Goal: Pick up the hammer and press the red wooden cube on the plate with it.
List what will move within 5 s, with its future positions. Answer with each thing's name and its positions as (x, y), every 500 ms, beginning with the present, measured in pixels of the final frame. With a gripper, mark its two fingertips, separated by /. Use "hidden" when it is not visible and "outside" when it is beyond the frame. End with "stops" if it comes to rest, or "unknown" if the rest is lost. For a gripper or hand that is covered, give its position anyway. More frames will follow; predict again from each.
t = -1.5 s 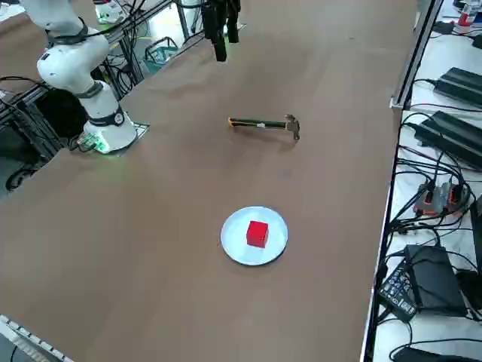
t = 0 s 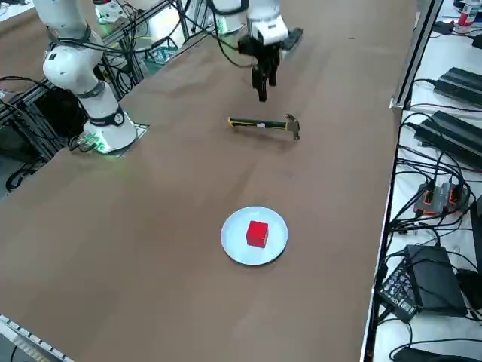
hammer with black and yellow handle: (269, 125) (269, 125) (269, 125) (269, 125) (269, 125) (271, 118) (260, 137) (246, 165) (232, 193) (227, 200) (225, 201)
gripper: (268, 100)/(278, 85) (271, 118)/(282, 103) (274, 129)/(286, 115) (277, 133)/(288, 120) (279, 133)/(285, 126) (284, 129)/(287, 125) (280, 127)/(283, 123) (252, 172)/(256, 167) (245, 209)/(249, 203) (245, 220)/(249, 215) (240, 207)/(243, 202)

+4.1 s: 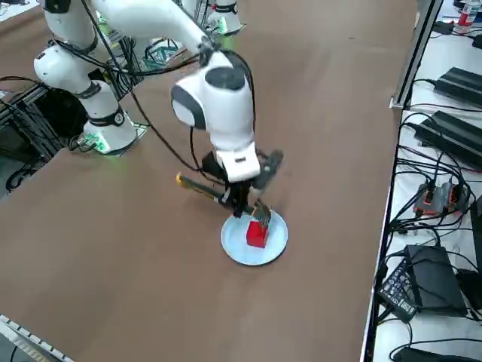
hammer with black and yellow handle: (228, 200) (226, 200) (224, 201) (224, 202) (225, 205) (226, 207) (247, 155) (258, 130) (262, 130) (265, 130) (267, 130)
gripper: (244, 215)/(248, 210) (246, 217)/(250, 212) (238, 209)/(241, 203) (239, 216)/(243, 210) (239, 204)/(242, 199) (240, 219)/(244, 213) (258, 172)/(260, 167) (283, 124)/(285, 119) (286, 128)/(287, 124) (280, 136)/(281, 132) (280, 136)/(284, 124)

